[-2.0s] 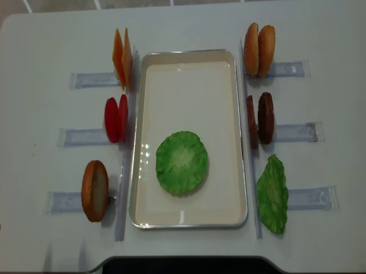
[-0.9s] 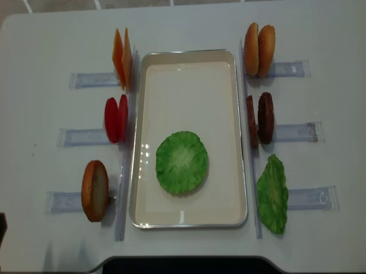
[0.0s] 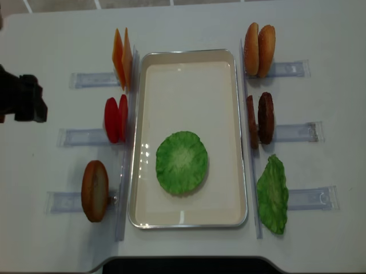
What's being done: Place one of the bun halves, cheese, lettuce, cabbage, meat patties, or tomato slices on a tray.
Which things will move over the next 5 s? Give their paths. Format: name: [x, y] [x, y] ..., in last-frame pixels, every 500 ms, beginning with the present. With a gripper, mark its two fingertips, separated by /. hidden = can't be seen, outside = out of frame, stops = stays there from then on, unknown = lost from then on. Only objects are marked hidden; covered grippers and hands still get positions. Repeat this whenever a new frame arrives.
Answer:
robot's left gripper: outside/[42, 106] [27, 93]/[65, 92] [35, 100]/[72, 98] [50, 104]/[86, 100] [91, 103]/[129, 102] [99, 105]/[136, 105] [113, 98]/[142, 96] [119, 101]/[142, 99] [120, 110]/[142, 110] [120, 113]/[132, 114] [121, 108]/[124, 108]

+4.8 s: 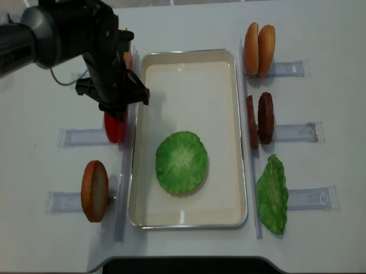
red tomato slice: [122, 119] [132, 101] [162, 134] [181, 153] [186, 158] [184, 161] [181, 162] stops
robot's left gripper: [123, 114]/[126, 114] [137, 92]/[140, 92] [177, 136]/[180, 136] [190, 145]/[192, 144] [193, 151]/[195, 151] [187, 153]/[196, 152] [154, 105]/[187, 105] [104, 57]/[142, 62] [27, 70]/[70, 75] [3, 150]/[49, 154] outside/[36, 202]

